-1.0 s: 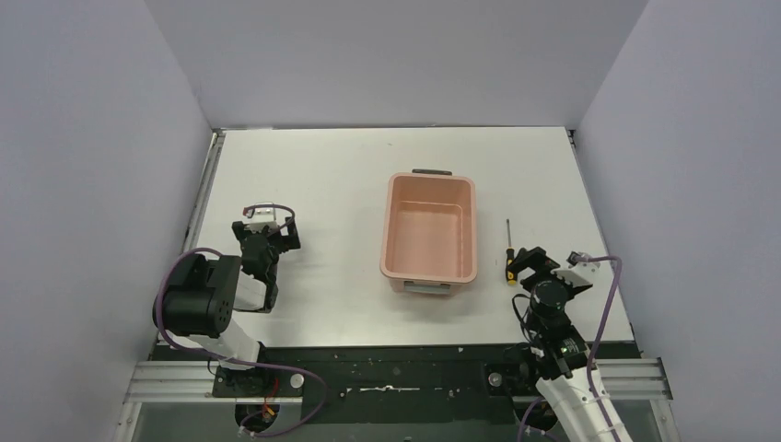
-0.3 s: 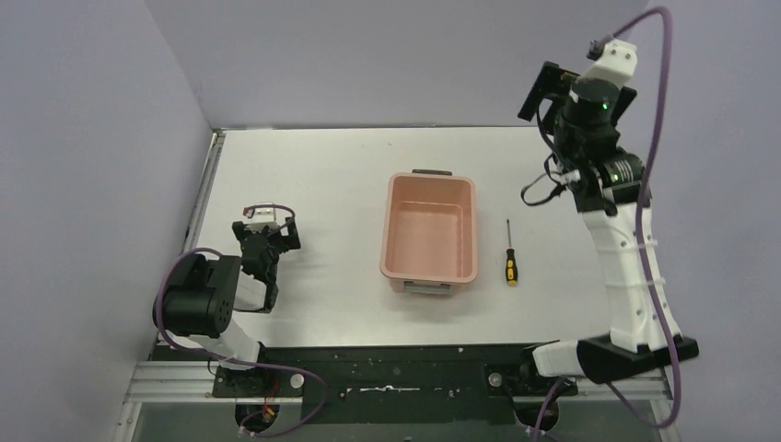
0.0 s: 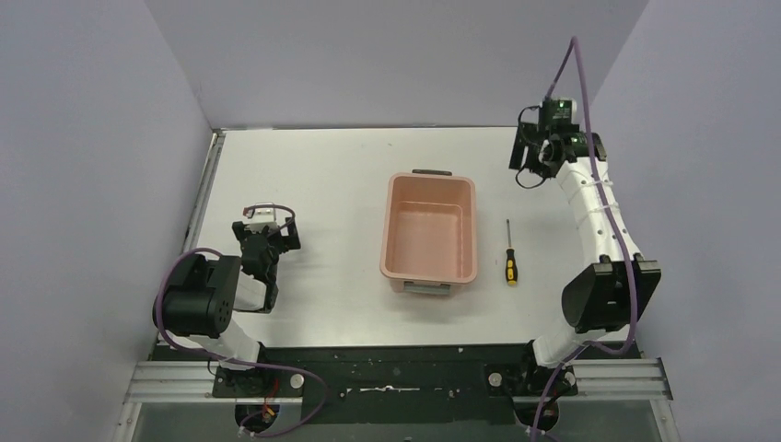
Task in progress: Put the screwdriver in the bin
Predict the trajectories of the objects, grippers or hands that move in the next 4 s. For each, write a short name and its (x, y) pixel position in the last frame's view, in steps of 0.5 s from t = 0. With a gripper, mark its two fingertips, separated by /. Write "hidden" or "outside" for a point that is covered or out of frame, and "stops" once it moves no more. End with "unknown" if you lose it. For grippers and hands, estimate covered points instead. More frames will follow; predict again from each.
black and yellow screwdriver: (510, 253) (510, 253) (526, 206) (442, 199) (422, 232) hidden (427, 252) stops
right gripper: (514, 167)/(549, 173) (506, 258)/(520, 260) (521, 216)/(532, 218) (438, 210)/(450, 210) (419, 248)/(431, 247) (420, 268)/(442, 268) (416, 222)/(461, 223) (479, 214)/(544, 222) (503, 238)/(563, 254)

